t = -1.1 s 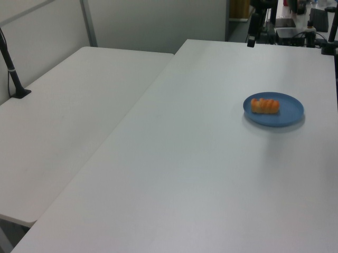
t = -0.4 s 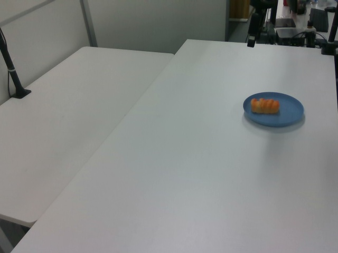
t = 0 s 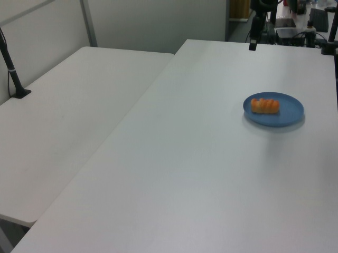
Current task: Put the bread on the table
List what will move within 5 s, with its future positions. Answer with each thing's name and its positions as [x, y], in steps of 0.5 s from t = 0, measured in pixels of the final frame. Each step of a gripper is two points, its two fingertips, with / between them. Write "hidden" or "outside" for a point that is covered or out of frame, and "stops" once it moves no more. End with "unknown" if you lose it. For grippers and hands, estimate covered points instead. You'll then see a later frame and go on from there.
golden bread roll: [265, 106] [265, 106] [265, 106] [265, 106] [265, 106] [265, 106] [265, 106] [265, 105] [266, 103] [266, 94] [261, 75]
gripper: [256, 42]/[252, 50] [266, 55]/[264, 63] [277, 65]/[276, 74] [288, 75]/[288, 86] [284, 83]/[286, 97] [275, 85]/[274, 98] [269, 92]/[267, 105] [269, 99]/[267, 108] [269, 104]/[268, 107] [270, 92]/[269, 96] [264, 74]/[263, 76]

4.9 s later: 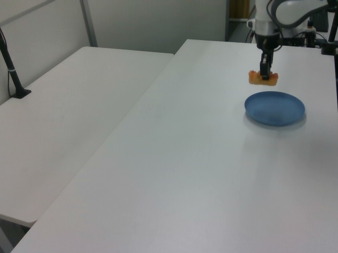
golden bread roll: [263, 78] [251, 66] [224, 62] [195, 77] [181, 95] [178, 102] stops
gripper: [266, 77]/[265, 80] [256, 64]/[255, 67] [226, 62]/[224, 65] [196, 76]/[194, 79] [184, 95]/[183, 98] [183, 98]/[180, 104] [182, 88]/[176, 99] [203, 62]/[196, 72] [241, 36]/[231, 44] [263, 27]/[254, 34] [262, 37]/[255, 45]

